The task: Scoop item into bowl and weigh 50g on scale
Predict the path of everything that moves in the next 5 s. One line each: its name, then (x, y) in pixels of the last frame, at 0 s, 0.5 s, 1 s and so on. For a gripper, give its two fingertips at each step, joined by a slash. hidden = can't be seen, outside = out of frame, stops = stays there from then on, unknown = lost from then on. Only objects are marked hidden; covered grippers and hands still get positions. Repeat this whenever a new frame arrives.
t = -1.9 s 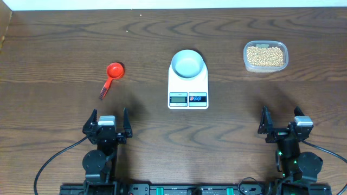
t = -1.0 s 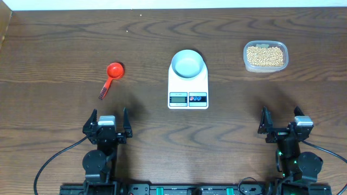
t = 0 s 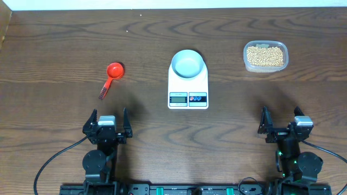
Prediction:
robot's left gripper: (97, 110)/(124, 110) (97, 110)/(124, 110) (97, 110)/(124, 110) (97, 110)/(124, 110) (97, 110)/(124, 110) (97, 110)/(124, 110) (97, 110)/(124, 110) (97, 110)/(124, 110) (91, 103)/(120, 103) (89, 78)/(120, 81) (92, 57)/(123, 61)

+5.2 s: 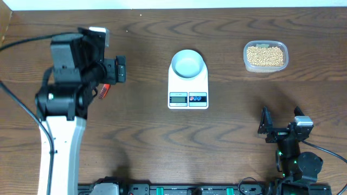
robot's left gripper: (94, 56)/(124, 60) (98, 64)/(127, 68) (89, 52)/(117, 54) (91, 57)/(114, 58) (95, 58)/(116, 59) (96, 57)/(117, 58) (100, 62)/(115, 62) (100, 64)/(111, 64) stops

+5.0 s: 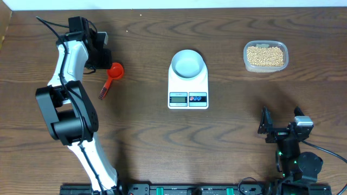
robot's left gripper: (102, 63)/(111, 64) (102, 63)/(111, 64) (102, 63)/(111, 64) (102, 63)/(111, 64) (102, 63)/(111, 64) (102, 63)/(112, 64) (105, 66)/(114, 67) (105, 66)/(114, 67) (106, 70)/(114, 71) stops

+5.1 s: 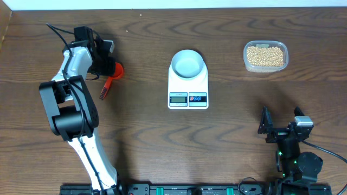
red measuring scoop: (112, 78) (114, 75) (106, 47) (116, 33) (130, 30) (140, 32) (157, 36) (164, 40) (167, 42) (168, 41) (175, 41)
robot's left gripper: (109, 69)/(113, 70) (110, 68)/(111, 68) (97, 42)/(97, 41) (107, 30)/(107, 29) (120, 30)/(121, 29) (127, 34)/(128, 33) (148, 39)/(148, 39) (154, 45)/(154, 44) (156, 46)/(156, 45) (158, 46)/(158, 45) (167, 46)/(167, 45)
robot's right gripper: (264, 108)/(294, 108) (264, 108)/(294, 108) (264, 108)/(294, 108) (264, 108)/(294, 108) (264, 108)/(294, 108) (264, 108)/(294, 108) (264, 108)/(294, 108) (257, 110)/(286, 104) (251, 106)/(277, 93) (243, 70)/(257, 54) (210, 62)/(218, 49)

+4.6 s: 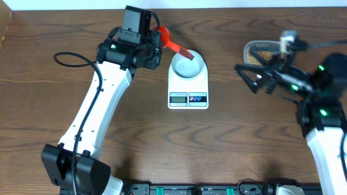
red measuring scoop: (169, 41) (177, 41) (186, 44) (192, 46) (196, 48) (197, 50) (198, 50) (198, 51) (208, 54) (216, 57) (223, 55)
robot's left gripper: (159, 47)/(160, 46) (168, 46)/(168, 45) (179, 51)/(179, 50) (183, 52)/(184, 51) (187, 54)/(187, 53) (187, 56)/(187, 55) (187, 56)/(187, 55) (187, 58)/(189, 50) (188, 55)/(190, 46) (179, 48)/(183, 40) (160, 38)/(167, 33)
robot's right gripper: (235, 66)/(246, 51) (210, 62)/(218, 50) (212, 58)/(219, 53) (200, 59)/(206, 57) (203, 56)/(205, 55) (204, 56)/(204, 56) (204, 57)/(204, 57) (204, 57)/(204, 57) (210, 59)/(210, 59) (222, 62)/(222, 62) (226, 63)/(226, 63)

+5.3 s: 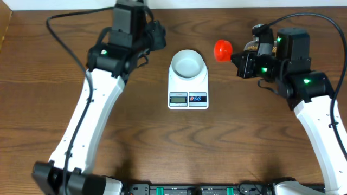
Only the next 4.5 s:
red measuring scoop: (228, 53) (238, 55) (248, 58) (256, 58) (257, 60) (259, 59) (267, 55) (273, 54) (279, 52) (280, 52)
robot's left gripper: (150, 32)/(163, 29) (132, 37)/(159, 39) (130, 44)/(159, 51) (129, 43)/(156, 56) (123, 49)/(147, 61) (131, 55)/(154, 65) (166, 74)/(189, 83) (181, 79)/(195, 83) (183, 82)/(191, 83) (175, 82)/(201, 85)
robot's right gripper: (232, 57)/(232, 57) (246, 58)/(246, 58) (252, 63)/(252, 63) (260, 63)/(260, 63) (260, 64)/(260, 64) (260, 64)/(260, 64) (273, 58)/(273, 58) (282, 55)/(282, 55) stops

